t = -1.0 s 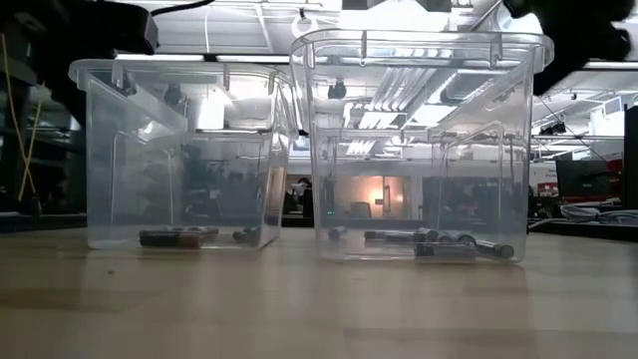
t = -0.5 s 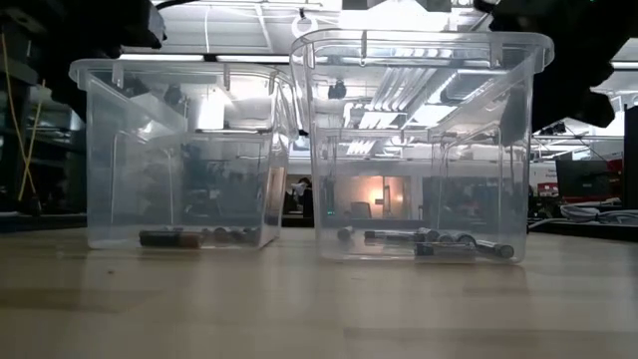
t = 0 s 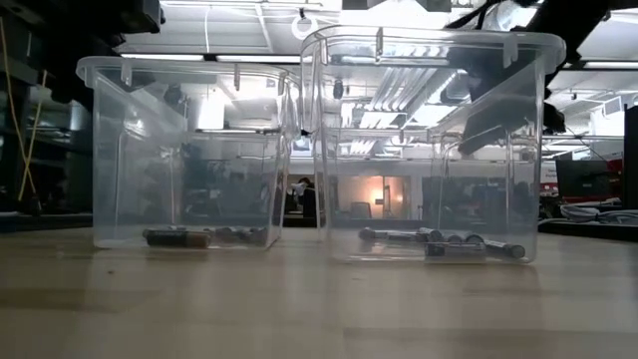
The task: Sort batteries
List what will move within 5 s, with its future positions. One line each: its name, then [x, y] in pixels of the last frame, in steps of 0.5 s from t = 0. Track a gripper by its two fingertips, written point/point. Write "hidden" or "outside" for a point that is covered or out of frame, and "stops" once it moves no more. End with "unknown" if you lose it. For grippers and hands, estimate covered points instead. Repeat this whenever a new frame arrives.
silver and black battery: [367, 234] [375, 235] [380, 235] [380, 235] [380, 235] [380, 235] [380, 235] [380, 235] [377, 235] stops
robot's left gripper: [112, 122]/[112, 122] [128, 80]/[128, 80] outside [198, 61]/[198, 61] [190, 74]/[190, 74] [188, 50]/[188, 50] [188, 50]/[188, 50] [173, 52]/[173, 52] [164, 85]/[164, 85] stops
robot's right gripper: [463, 153]/[463, 153] [515, 122]/[515, 122] [481, 39]/[481, 39] [475, 19]/[475, 19] [498, 32]/[498, 32] [480, 44]/[480, 44] [474, 105]/[474, 105] [487, 173]/[487, 173] [492, 85]/[492, 85] stops

